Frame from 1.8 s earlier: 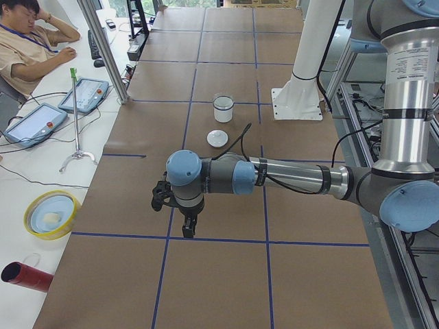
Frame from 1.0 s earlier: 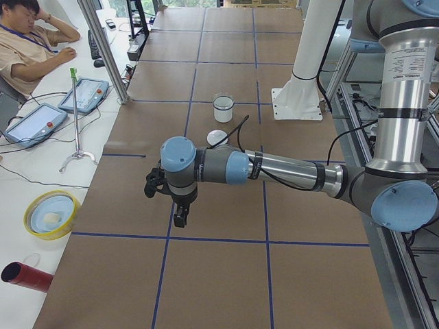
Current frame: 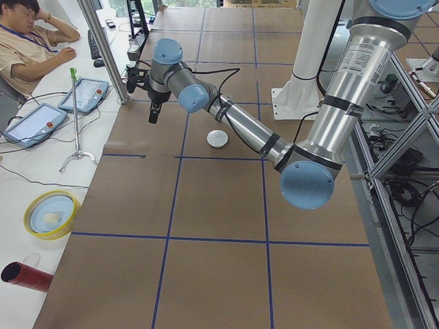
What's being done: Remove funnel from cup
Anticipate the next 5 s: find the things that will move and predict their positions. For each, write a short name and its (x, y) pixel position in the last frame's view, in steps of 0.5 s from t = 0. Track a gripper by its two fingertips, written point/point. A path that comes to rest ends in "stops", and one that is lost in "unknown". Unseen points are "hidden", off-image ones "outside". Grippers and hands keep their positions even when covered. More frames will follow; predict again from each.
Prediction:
clear funnel: hidden hidden hidden (223, 102) (223, 102) (223, 102) (225, 97) (223, 89) (205, 77) (186, 92) (166, 114)
robot's left gripper: (153, 122)/(158, 104) (188, 92)/(189, 76) (210, 84)/(207, 71) (217, 94)/(213, 83) (221, 99)/(218, 90) (223, 98)/(220, 91) (222, 93)/(222, 93) (225, 80)/(225, 80) (203, 66)/(203, 65) (174, 74)/(174, 73) (154, 107)/(153, 106)

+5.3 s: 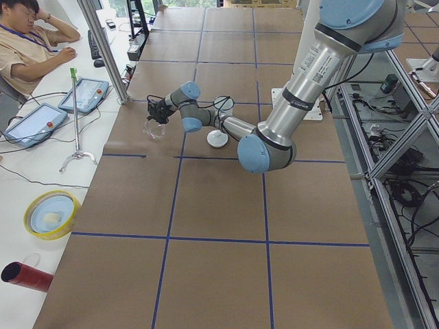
robot's left gripper: (149, 119)/(149, 119) (150, 124)/(149, 123) (153, 126)/(148, 120) (160, 119)/(154, 102) (176, 103)/(174, 87) (188, 105)/(187, 90) (195, 115)/(196, 101) (206, 123)/(206, 110) (216, 131)/(216, 118) (213, 138)/(213, 125) (216, 140)/(216, 127)

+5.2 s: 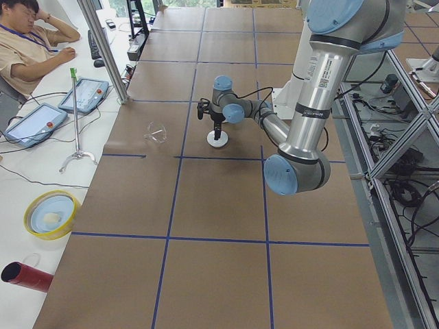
white round lid: (217, 138) (217, 138) (219, 126) (221, 105) (222, 99) (223, 98) (223, 99) stops
robot's left gripper: (216, 140)/(216, 127) (216, 137)/(216, 132) (217, 131)/(217, 126) (221, 105)/(220, 101) (221, 93)/(220, 90) (223, 97)/(221, 93) (223, 99)/(222, 95) (223, 100)/(222, 96) (223, 100)/(221, 96) (223, 101)/(221, 96) (222, 101)/(219, 89)

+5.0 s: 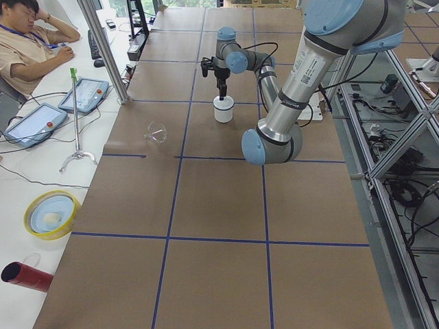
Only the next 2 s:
robot's left gripper: (221, 101)/(219, 89) (198, 120)/(201, 107) (172, 182)/(181, 163) (185, 234)/(192, 210) (196, 246)/(201, 220)

